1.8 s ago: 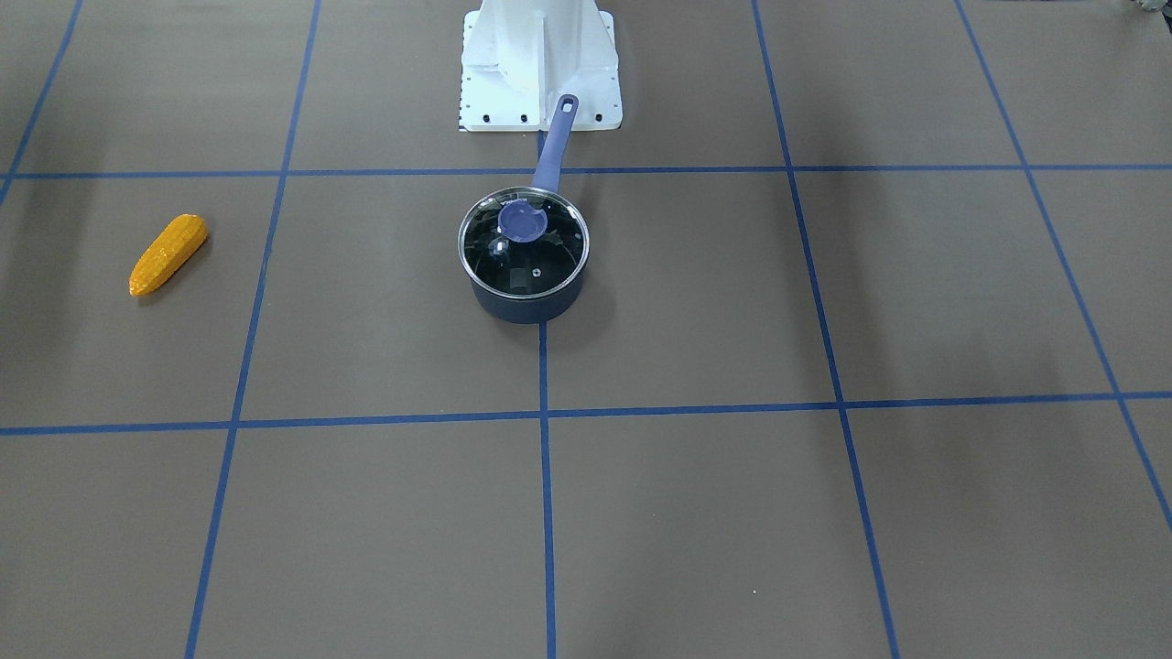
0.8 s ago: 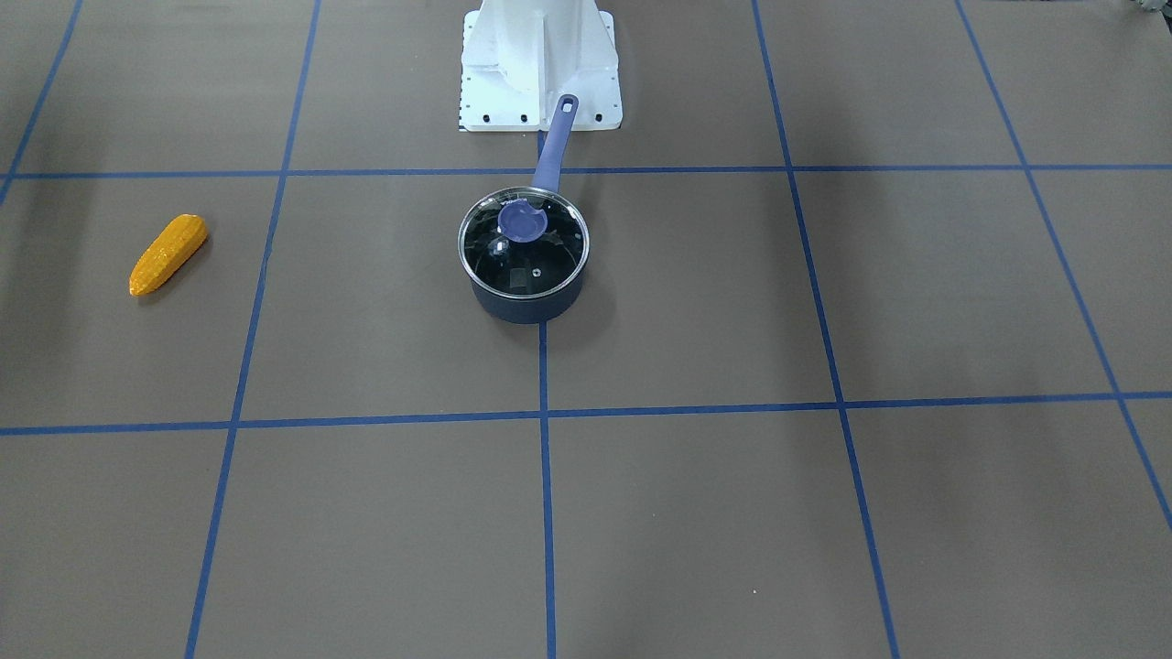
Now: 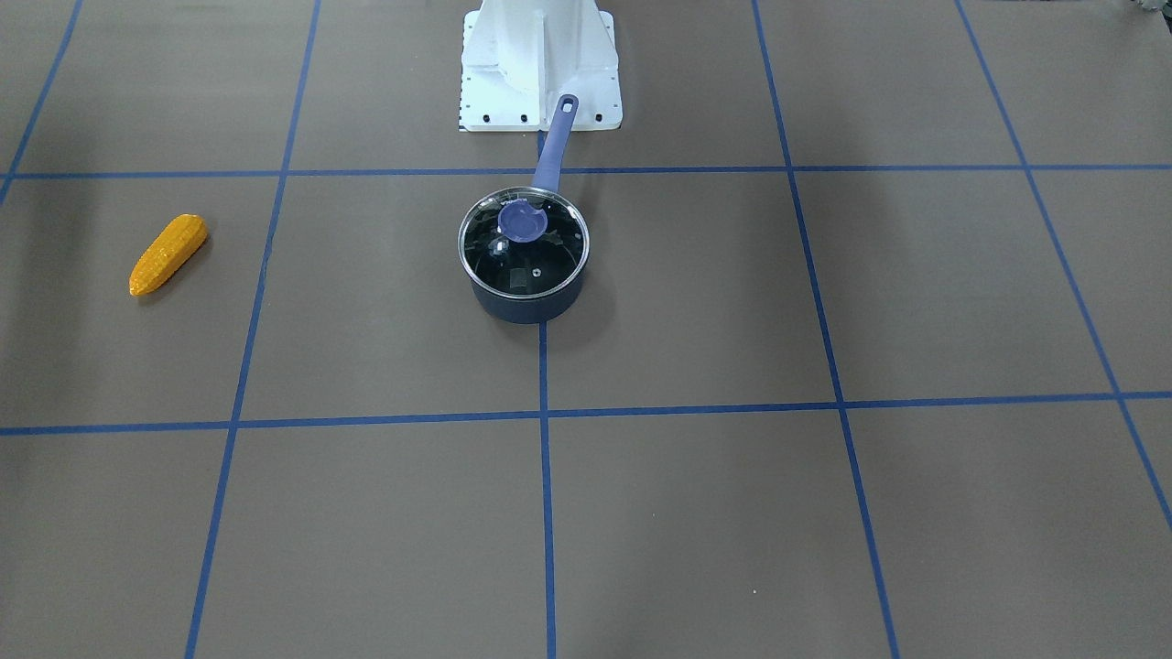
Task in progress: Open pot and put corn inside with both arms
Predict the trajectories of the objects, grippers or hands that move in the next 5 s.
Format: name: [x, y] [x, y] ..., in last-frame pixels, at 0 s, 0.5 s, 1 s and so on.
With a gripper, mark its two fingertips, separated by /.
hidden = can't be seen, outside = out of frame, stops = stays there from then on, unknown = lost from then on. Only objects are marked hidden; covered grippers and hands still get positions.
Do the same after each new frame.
robot's left gripper: outside outside/[1125, 214] [962, 285]/[892, 265] [723, 262]/[655, 254] [606, 238]/[536, 240] [543, 231]/[473, 237] [543, 229]/[474, 234] [556, 231]/[488, 237] [555, 231]/[490, 236] [548, 234]/[496, 238] [543, 231]/[497, 234]

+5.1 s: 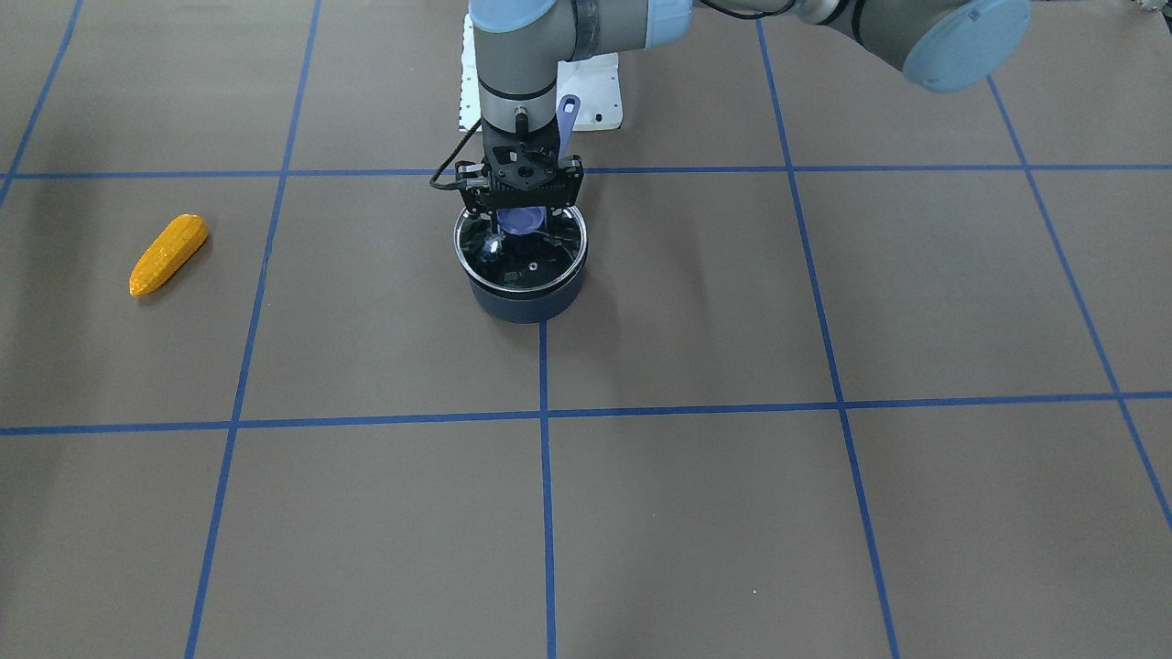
glass lid with blue knob: [520, 236] [623, 237] [727, 237] [814, 261] [866, 338] [891, 351] [903, 335] [899, 338] stops
robot's left gripper: [543, 227]/[496, 230] [580, 193]/[531, 191] [741, 202]/[693, 193] [843, 254]/[796, 241] [895, 349]/[846, 336] [921, 357]/[875, 339] [931, 341]/[888, 322] [934, 341]/[892, 323] [937, 343]/[886, 320] [997, 351]/[928, 325] outside/[1138, 304]

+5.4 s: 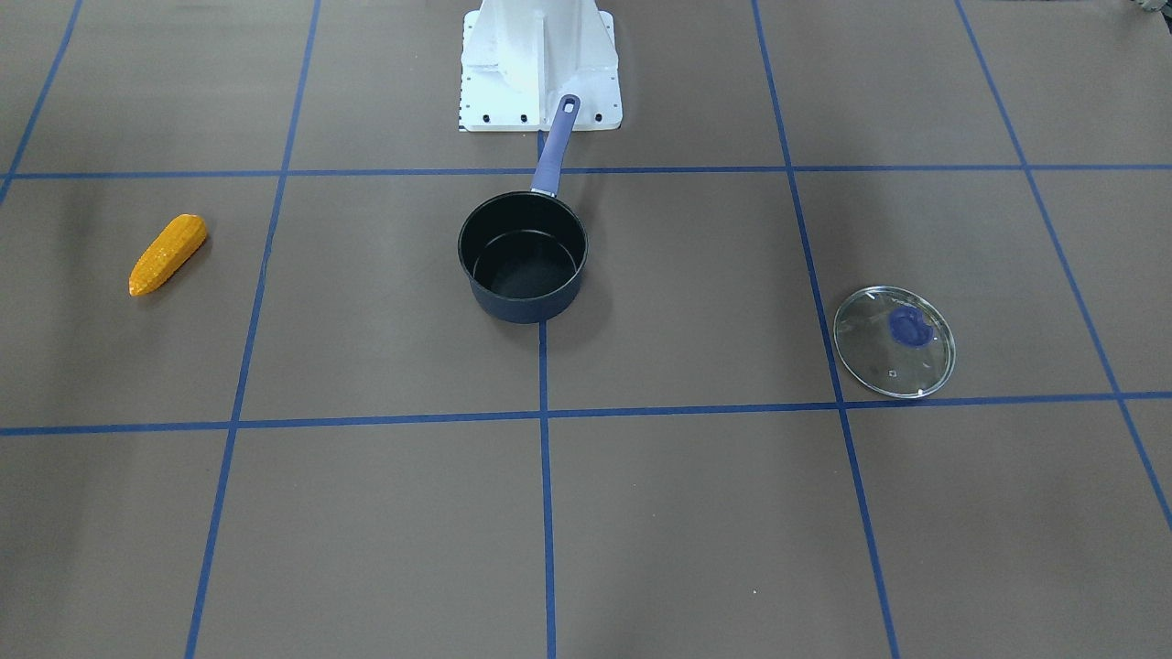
yellow corn cob: [168, 254] [168, 254] [172, 256] [183, 259] [193, 263] [298, 264] [446, 264] [506, 263] [544, 262] stops
robot's right gripper: outside [46, 229]/outside [154, 253]/[87, 247] [186, 272]/[137, 267] [189, 275]/[161, 273] [297, 301]/[269, 302] [463, 291]/[434, 292] [521, 270]/[486, 271] [450, 321]/[374, 323] [119, 382]/[13, 399] outside

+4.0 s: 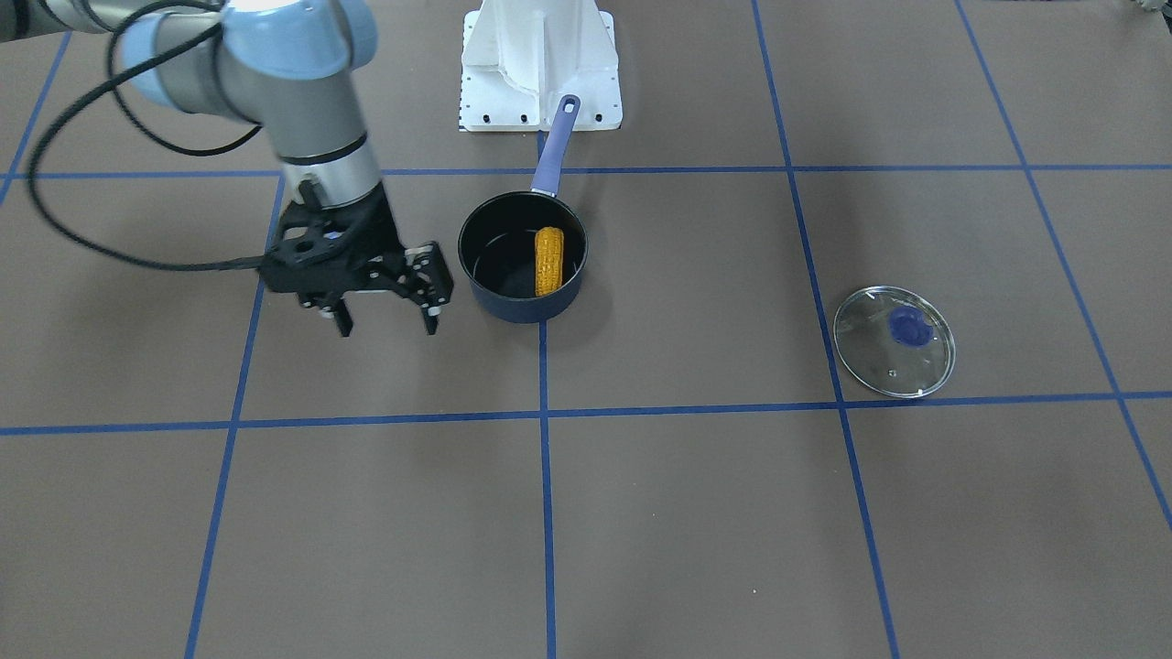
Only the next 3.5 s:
robot's right gripper: [432, 329]/[354, 332] [86, 382]/outside outside outside outside outside outside outside

